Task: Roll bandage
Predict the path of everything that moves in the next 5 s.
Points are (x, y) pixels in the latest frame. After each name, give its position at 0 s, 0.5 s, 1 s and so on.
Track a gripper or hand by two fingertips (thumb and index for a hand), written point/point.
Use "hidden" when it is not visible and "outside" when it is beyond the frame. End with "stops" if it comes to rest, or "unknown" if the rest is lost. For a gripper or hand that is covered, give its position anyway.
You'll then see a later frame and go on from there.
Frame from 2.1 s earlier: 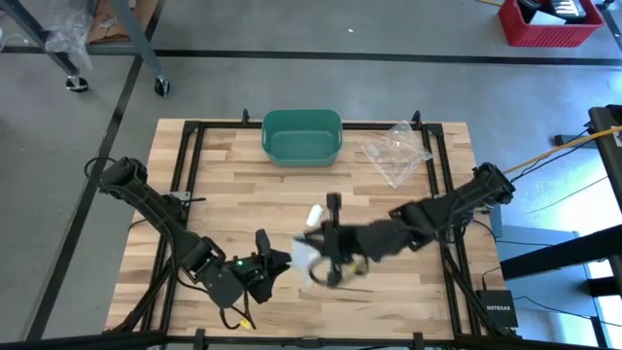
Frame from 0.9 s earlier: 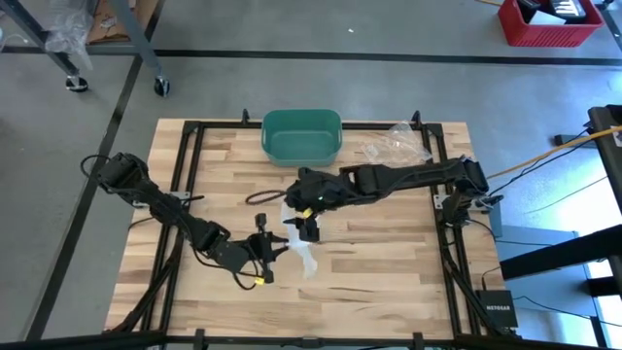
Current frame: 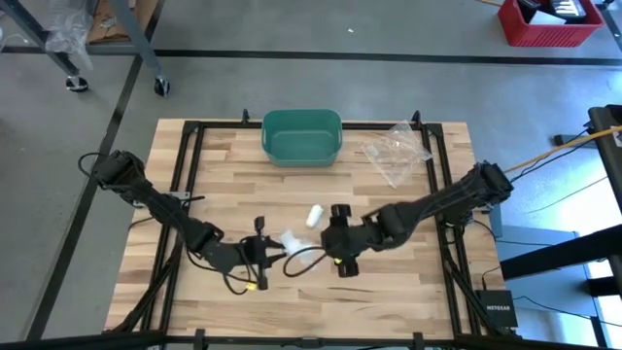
white gauze bandage: (298, 248) (298, 250) (296, 253) (297, 258) (294, 256) (294, 259) (282, 292) (286, 265) (285, 262) (286, 264) (280, 273)
robot's left gripper: (293, 250)/(294, 253) (294, 248)/(295, 251) (294, 249)/(294, 252) (294, 249)/(294, 252) (292, 267)/(291, 270) (276, 289)/(275, 293) (272, 302)/(270, 306) (279, 258)/(278, 262) (280, 262)/(279, 266) (281, 260)/(280, 264) (264, 276)/(262, 281)
robot's right gripper: (327, 252)/(325, 232) (308, 271)/(306, 252) (298, 267)/(297, 255) (298, 289)/(298, 289) (296, 199)/(296, 197) (324, 190)/(328, 176) (344, 227)/(342, 210) (314, 249)/(313, 228) (290, 266)/(287, 246) (278, 268)/(277, 259) (289, 269)/(289, 268)

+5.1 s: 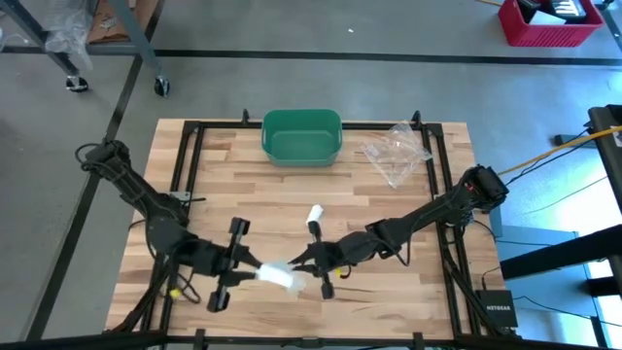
white gauze bandage: (279, 275) (281, 269) (283, 265) (284, 263) (284, 259) (281, 246) (278, 239) (274, 255) (280, 252) (287, 236) (291, 223)
robot's left gripper: (269, 274)/(268, 278) (277, 264)/(276, 268) (277, 263)/(276, 267) (277, 263)/(277, 267) (279, 251)/(279, 255) (280, 248)/(280, 253) (265, 218)/(266, 222) (268, 255)/(268, 260) (275, 249)/(275, 252) (281, 226)/(282, 229) (285, 214)/(286, 218)
robot's right gripper: (288, 269)/(288, 267) (302, 271)/(299, 252) (295, 272)/(294, 255) (289, 279)/(287, 262) (287, 275)/(288, 259) (287, 262)/(288, 259) (294, 264)/(294, 264) (294, 267)/(294, 265) (298, 270)/(298, 257) (292, 268)/(292, 256) (288, 254)/(292, 243)

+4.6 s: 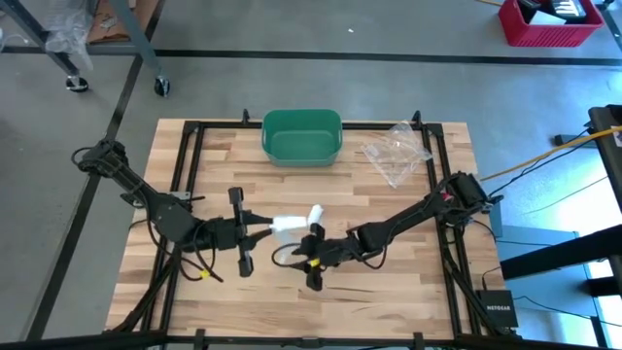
white gauze bandage: (289, 232) (292, 221) (292, 220) (292, 220) (281, 229) (269, 241) (260, 254) (263, 255) (264, 236) (265, 241) (267, 246)
robot's left gripper: (282, 223)/(283, 227) (286, 213)/(287, 217) (286, 213)/(287, 216) (286, 213)/(287, 216) (276, 228)/(277, 232) (223, 271)/(222, 276) (233, 264)/(232, 268) (245, 249)/(245, 253) (259, 221)/(259, 225) (264, 228)/(264, 232) (263, 235)/(263, 240)
robot's right gripper: (291, 265)/(292, 253) (288, 251)/(292, 240) (286, 252)/(290, 242) (286, 243)/(287, 242) (304, 229)/(304, 229) (344, 210)/(344, 210) (339, 221)/(342, 215) (344, 242)/(346, 226) (320, 244)/(324, 226) (276, 247)/(280, 230) (273, 242)/(273, 238)

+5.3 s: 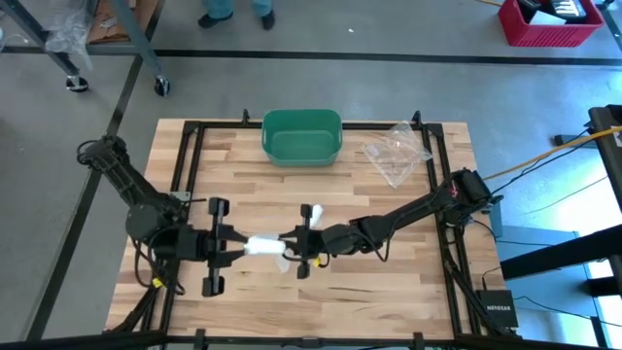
white gauze bandage: (268, 249) (258, 270) (247, 291) (259, 287) (271, 266) (280, 246) (284, 244) (284, 243) (282, 228) stops
hand on the left: outside outside outside outside outside (229, 7)/(224, 10) outside outside outside (162, 15)/(157, 20) outside
hand on the right: outside outside outside outside outside outside outside (308, 33)/(313, 40) (279, 47)/(285, 52) (212, 56)/(223, 60) (148, 103)/(159, 106)
robot's left gripper: (258, 245)/(258, 250) (234, 287)/(233, 291) (197, 334)/(195, 336) (236, 297)/(234, 301) (263, 243)/(263, 247) (279, 226)/(280, 230) (280, 230)/(281, 233) (279, 231)/(280, 235) (278, 214)/(279, 217) (277, 223)/(278, 227) (277, 224)/(278, 227)
robot's right gripper: (273, 241)/(273, 239) (274, 258)/(274, 258) (283, 275)/(283, 275) (282, 250)/(280, 240) (326, 237)/(324, 219) (304, 244)/(304, 226) (279, 256)/(279, 238) (292, 275)/(291, 258) (285, 279)/(285, 261) (272, 240)/(274, 224) (284, 256)/(285, 240)

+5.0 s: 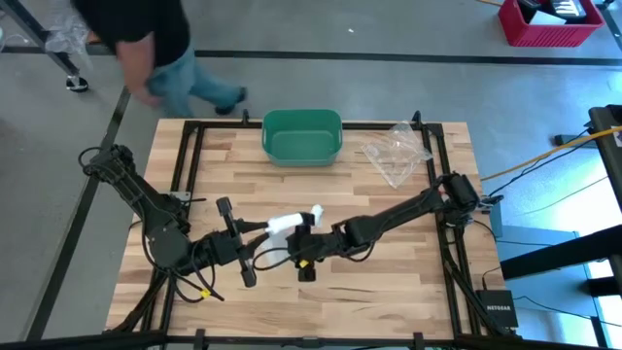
white gauze bandage: (281, 233) (279, 234) (279, 237) (277, 253) (272, 271) (282, 250) (281, 255) (283, 266) (283, 264) stops
hand on the right: (148, 103)/(159, 106) (63, 154)/(74, 153) (27, 198)/(40, 193) (19, 253)/(34, 243) outside outside outside outside outside outside outside
robot's left gripper: (277, 224)/(278, 227) (277, 224)/(278, 227) (277, 224)/(278, 227) (270, 256)/(270, 260) (260, 266)/(259, 271) (276, 237)/(277, 241) (275, 243)/(275, 247) (276, 259)/(276, 263) (278, 257)/(277, 261) (281, 252)/(280, 256) (282, 249)/(282, 253)
robot's right gripper: (284, 256)/(285, 240) (284, 255)/(288, 240) (276, 254)/(280, 238) (274, 265)/(274, 261) (283, 275)/(283, 275) (285, 272)/(284, 264) (307, 260)/(305, 240) (294, 272)/(285, 254) (291, 268)/(284, 249) (296, 288)/(288, 269) (284, 272)/(282, 253)

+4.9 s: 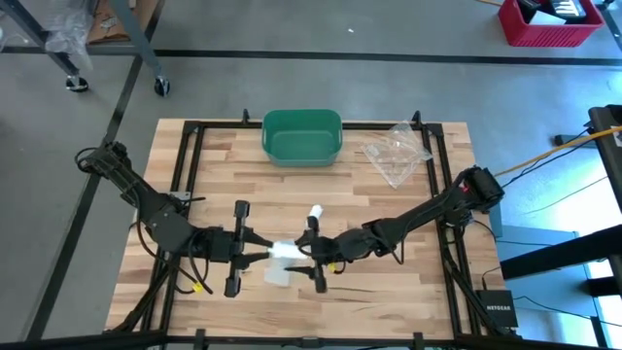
white gauze bandage: (284, 260) (284, 260) (285, 254) (289, 245) (291, 255) (289, 252) (289, 222) (289, 223) (286, 244) (280, 273) (274, 290)
robot's left gripper: (282, 249)/(282, 253) (282, 249)/(282, 253) (277, 238)/(277, 242) (279, 210)/(280, 214) (277, 216)/(278, 219) (281, 239)/(281, 241) (281, 250)/(281, 253) (281, 260)/(280, 262) (279, 259)/(278, 261) (269, 287)/(268, 290) (268, 288)/(267, 291)
robot's right gripper: (285, 269)/(283, 250) (280, 269)/(279, 254) (291, 282)/(291, 281) (300, 300)/(300, 300) (302, 315)/(302, 315) (296, 268)/(296, 268) (286, 173)/(286, 173) (283, 159)/(286, 152) (293, 203)/(295, 186) (295, 190)/(296, 172) (329, 239)/(323, 223)

